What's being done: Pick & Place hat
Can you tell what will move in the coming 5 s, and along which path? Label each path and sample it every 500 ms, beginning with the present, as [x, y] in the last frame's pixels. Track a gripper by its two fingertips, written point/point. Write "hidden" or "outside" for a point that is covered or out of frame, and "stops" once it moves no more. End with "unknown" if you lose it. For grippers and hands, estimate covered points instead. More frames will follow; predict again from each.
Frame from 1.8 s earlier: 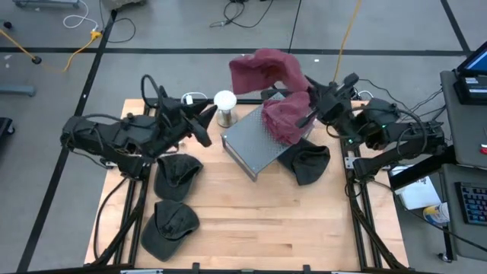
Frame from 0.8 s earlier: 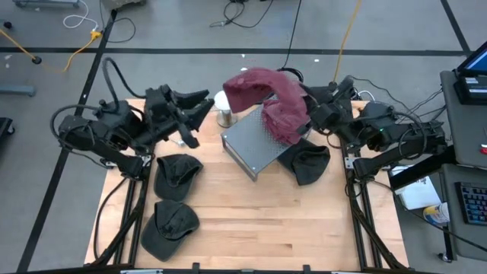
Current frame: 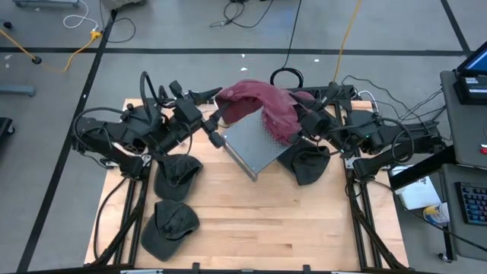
maroon cap: [259, 103] [256, 107] [257, 109] [253, 117] [250, 125] [255, 123] [281, 104] [295, 91] [295, 96] [292, 107] [291, 112]
robot's left gripper: [222, 88]/[231, 100] [227, 89]/[235, 101] [231, 95]/[232, 97] [232, 93]/[234, 95] [236, 94]/[237, 96] [245, 93]/[246, 94] [277, 75]/[277, 76] [300, 57]/[300, 59] [300, 66]/[300, 68] [299, 81]/[299, 83] [294, 93]/[294, 94]
robot's right gripper: [289, 95]/[289, 94] [286, 99]/[286, 99] [285, 101]/[285, 100] [281, 124]/[287, 114] [281, 160]/[286, 145] [289, 193]/[287, 176] [314, 190]/[307, 171] [328, 186]/[319, 166] stops

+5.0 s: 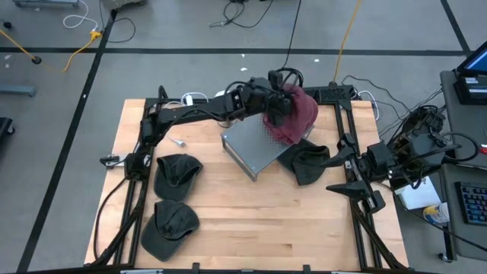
robot's left gripper: [294, 93]/[294, 94] [286, 104]/[286, 105] [281, 115]/[280, 116] [280, 108]/[280, 117] [278, 106]/[278, 120] [262, 110]/[266, 123] [233, 140]/[239, 152] [217, 139]/[226, 151] [180, 154]/[192, 161] [176, 172]/[188, 177] [183, 187]/[194, 192]
robot's right gripper: [327, 187]/[319, 167] [326, 187]/[319, 167] [326, 187]/[319, 167] [325, 188]/[318, 168] [326, 186]/[319, 167] [326, 187]/[318, 167] [321, 189]/[315, 170] [320, 190]/[314, 171] [316, 181]/[313, 162] stops

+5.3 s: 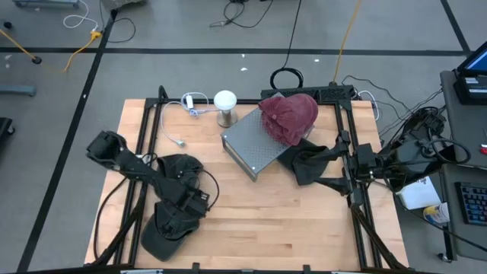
dark gray cap: [177, 176] [174, 177] [183, 170] [192, 163] [205, 158] [212, 157] [210, 164] [234, 167] [255, 156] [266, 151] [272, 149]
robot's left gripper: [181, 187]/[192, 192] [179, 194]/[184, 196] [176, 189]/[176, 189] [185, 179]/[185, 179] [195, 171]/[195, 171] [192, 184]/[192, 184] [176, 187]/[176, 188] [200, 185]/[200, 185] [222, 172]/[222, 172] [233, 162]/[233, 163] [236, 158]/[234, 160]
robot's right gripper: [313, 179]/[310, 160] [313, 178]/[310, 160] [311, 171]/[311, 153] [305, 177]/[305, 159] [301, 176]/[301, 159] [292, 176]/[292, 161] [291, 178]/[285, 163] [284, 174]/[277, 159] [293, 187]/[280, 170] [291, 180]/[282, 166] [285, 167]/[285, 167]

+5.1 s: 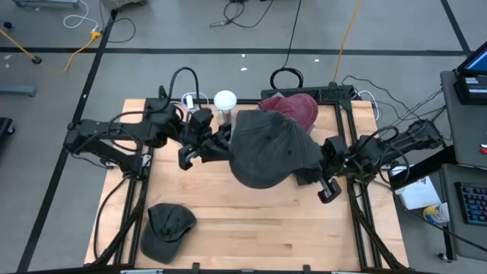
dark gray cap: [272, 148] [277, 138] [281, 128] [275, 124] [255, 128] [252, 127] [249, 123] [254, 135] [262, 150] [268, 160] [246, 152]
robot's left gripper: [236, 156]/[233, 158] [239, 141]/[236, 144] [233, 140]/[229, 143] [233, 147]/[225, 153] [232, 147]/[223, 153] [229, 149]/[226, 151] [220, 145]/[219, 145] [219, 165]/[219, 165] [233, 170]/[232, 170] [238, 167]/[238, 167] [220, 166]/[220, 166]
robot's right gripper: [287, 166]/[287, 166] [304, 148]/[304, 148] [306, 143]/[306, 142] [280, 147]/[280, 146] [259, 151]/[259, 151] [258, 151]/[258, 150] [256, 161]/[256, 152] [277, 173]/[276, 159] [286, 167]/[282, 154] [289, 163]/[284, 151] [296, 148]/[295, 137]

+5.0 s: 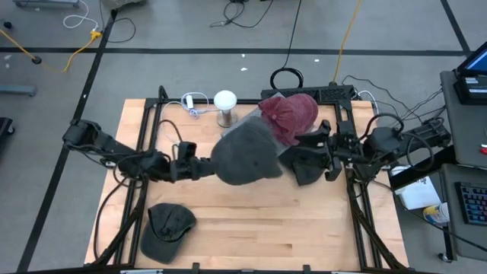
dark gray cap: [246, 152] [239, 144] [243, 140] [247, 137] [249, 135] stops
robot's left gripper: [220, 166]/[220, 166] [216, 159]/[215, 159] [221, 150]/[221, 150] [227, 147]/[227, 147] [230, 145]/[230, 145] [233, 146]/[233, 145] [234, 148]/[232, 144] [228, 150]/[226, 145] [214, 159]/[211, 155] [210, 192]/[210, 189] [175, 207]/[183, 209]
robot's right gripper: [296, 148]/[295, 137] [297, 147]/[295, 137] [297, 148]/[295, 137] [296, 148]/[296, 136] [296, 148]/[296, 136] [295, 147]/[295, 136] [296, 147]/[295, 135] [296, 147]/[295, 136] [295, 147]/[295, 136] [284, 155]/[284, 144] [277, 160]/[278, 148]

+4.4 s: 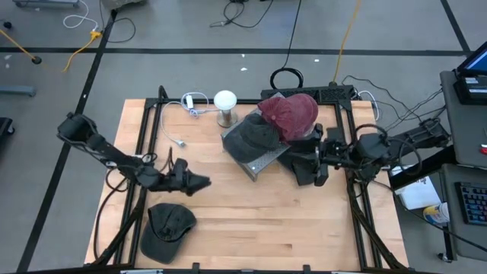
dark gray cap: [167, 231] [167, 231] [167, 231] [167, 231] [173, 226] [180, 221] [169, 204] [158, 188] [140, 182] [167, 143] [197, 121]
robot's left gripper: [211, 183]/[209, 179] [181, 204]/[189, 206] [163, 233]/[173, 235] [170, 253]/[181, 256] [171, 251]/[179, 252] [185, 239]/[185, 239] [193, 214]/[193, 214] [167, 200]/[167, 201] [146, 199]/[146, 200] [160, 167]/[160, 168] [209, 146]/[209, 147]
robot's right gripper: [287, 153]/[287, 142] [277, 160]/[278, 148] [278, 163]/[278, 151] [279, 173]/[277, 160] [282, 183]/[278, 169] [283, 186]/[279, 173] [282, 181]/[278, 170] [264, 174]/[259, 164] [251, 171]/[245, 160] [246, 153]/[239, 139] [264, 149]/[252, 135]

